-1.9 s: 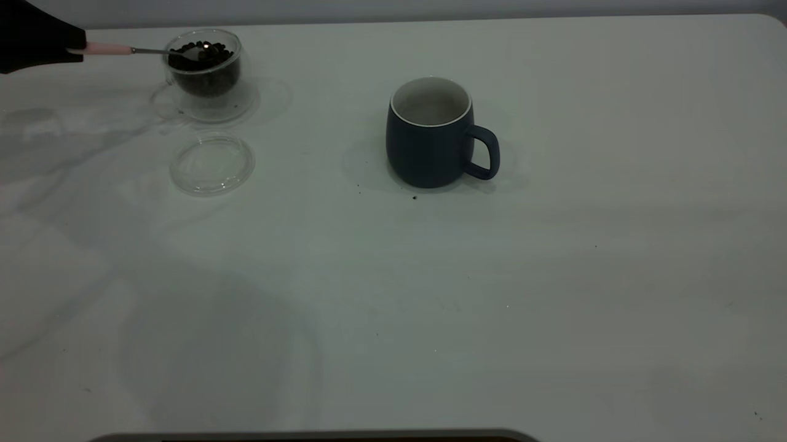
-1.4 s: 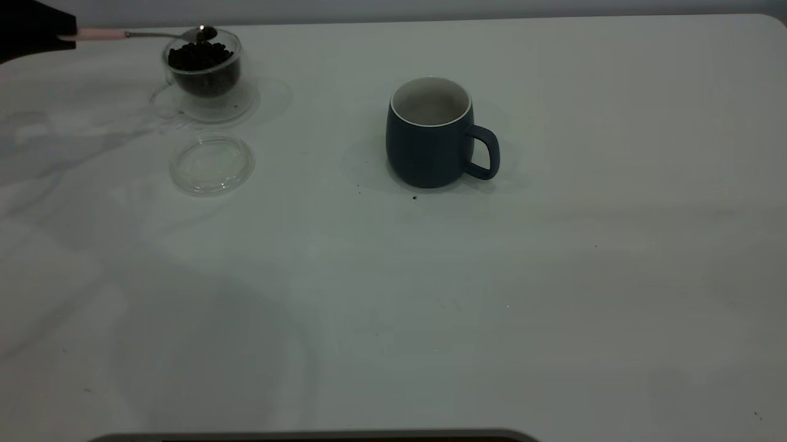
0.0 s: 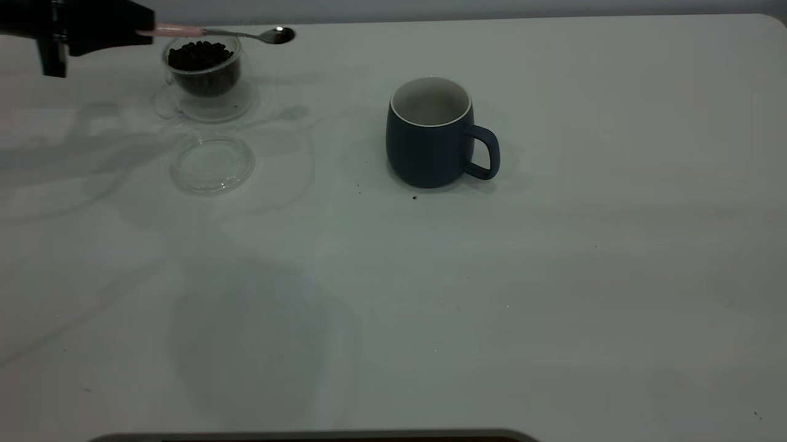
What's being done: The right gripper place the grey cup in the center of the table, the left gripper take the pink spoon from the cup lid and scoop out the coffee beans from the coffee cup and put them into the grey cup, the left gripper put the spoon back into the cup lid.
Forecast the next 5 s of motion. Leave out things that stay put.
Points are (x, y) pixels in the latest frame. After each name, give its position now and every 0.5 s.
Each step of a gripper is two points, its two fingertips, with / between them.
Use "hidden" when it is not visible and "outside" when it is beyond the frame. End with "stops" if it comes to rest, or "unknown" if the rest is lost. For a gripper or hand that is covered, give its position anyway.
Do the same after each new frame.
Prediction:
pink-handled spoon: (216, 33) (286, 45) (343, 57) (366, 64) (366, 66) (348, 41) (321, 7) (188, 56) (140, 110) (145, 156) (161, 163)
robot's left gripper: (151, 29)/(152, 20) (225, 35)/(227, 26) (284, 45)/(286, 36) (307, 49)/(309, 42) (305, 49)/(307, 46) (300, 42)/(303, 39) outside (103, 39)/(104, 31) (53, 98)/(56, 91) (72, 149)/(76, 142) (88, 162)/(91, 156)

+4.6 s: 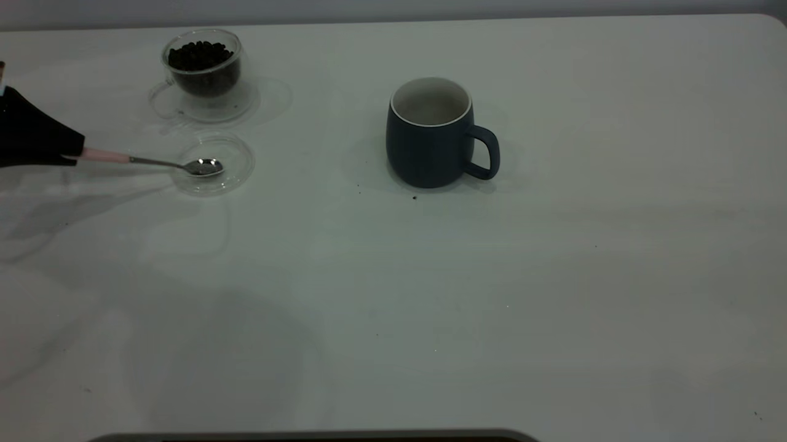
pink-handled spoon: (146, 161) (163, 163) (170, 167) stops
robot's left gripper: (73, 151)/(77, 145) (92, 165)/(96, 158) (104, 167)/(109, 159) (96, 178)/(111, 157) (41, 98)/(61, 83) outside outside outside outside outside outside

